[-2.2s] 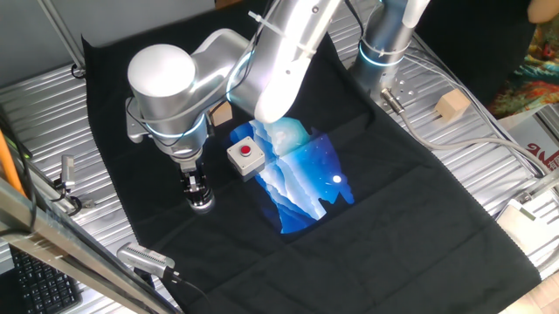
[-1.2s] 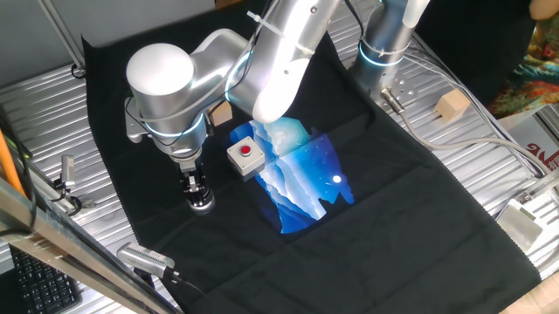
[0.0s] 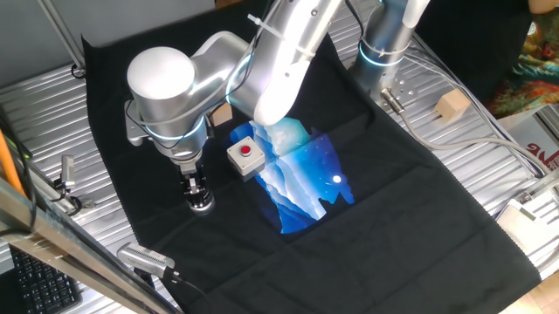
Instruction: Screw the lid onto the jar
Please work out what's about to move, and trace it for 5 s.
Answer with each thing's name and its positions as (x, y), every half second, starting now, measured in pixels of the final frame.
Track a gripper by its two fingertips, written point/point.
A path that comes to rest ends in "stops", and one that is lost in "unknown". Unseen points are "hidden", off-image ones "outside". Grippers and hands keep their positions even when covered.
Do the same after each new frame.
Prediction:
gripper: (198, 202)/(194, 180) (198, 202)/(194, 180) (199, 201)/(194, 180) (199, 201)/(194, 180) (199, 201)/(194, 180) (199, 201)/(193, 180) (199, 201)/(193, 180) (200, 203)/(192, 176) (203, 202)/(190, 177) (208, 202)/(189, 181) (212, 202)/(188, 185)

